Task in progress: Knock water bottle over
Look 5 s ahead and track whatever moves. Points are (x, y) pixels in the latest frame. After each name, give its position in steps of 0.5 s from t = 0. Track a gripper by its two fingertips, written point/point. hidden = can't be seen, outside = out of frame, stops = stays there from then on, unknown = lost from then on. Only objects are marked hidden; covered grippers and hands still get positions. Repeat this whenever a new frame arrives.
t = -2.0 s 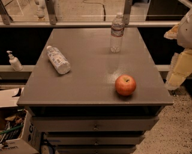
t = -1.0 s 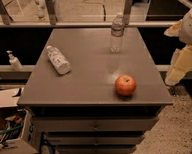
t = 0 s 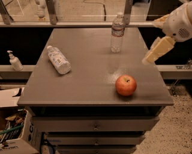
clear water bottle with red-trimmed label: (117, 33) (117, 33) (117, 33) (117, 33) (117, 33) (117, 33) (117, 33) (117, 33) (115, 33) (114, 30) (116, 24)
robot gripper: (153, 23)/(145, 62) (153, 17)/(141, 57) (150, 23)/(136, 58) (145, 30)/(127, 58) (141, 33)/(121, 54) (135, 32)/(116, 50) (128, 29)/(110, 47) (118, 28)/(106, 42) (112, 29)/(106, 38) (108, 28)/(106, 34) (110, 22)/(107, 29)

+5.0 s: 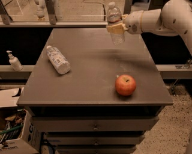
clear water bottle with red-trimmed label: (116, 24) (115, 25) (113, 30) (112, 37) (112, 42) (113, 46) (113, 51) (113, 52) (112, 53) (112, 57) (115, 59)
robot gripper: (110, 22)/(107, 29) (107, 23)/(106, 31) (105, 28)/(106, 38) (103, 35)/(106, 46) (104, 41)/(109, 52) (103, 46)/(110, 57) (102, 51)/(111, 62) (102, 53)/(112, 64) (100, 54)/(113, 66) (97, 46)/(122, 68) (97, 41)/(125, 68)

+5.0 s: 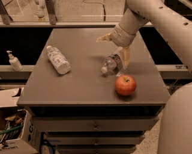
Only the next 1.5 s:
clear water bottle with red-trimmed label: (115, 59) (118, 61) (120, 62) (120, 62)
robot gripper: (97, 41)/(125, 68) (104, 36)/(125, 66) (113, 30)/(127, 64) (120, 27)/(128, 63)

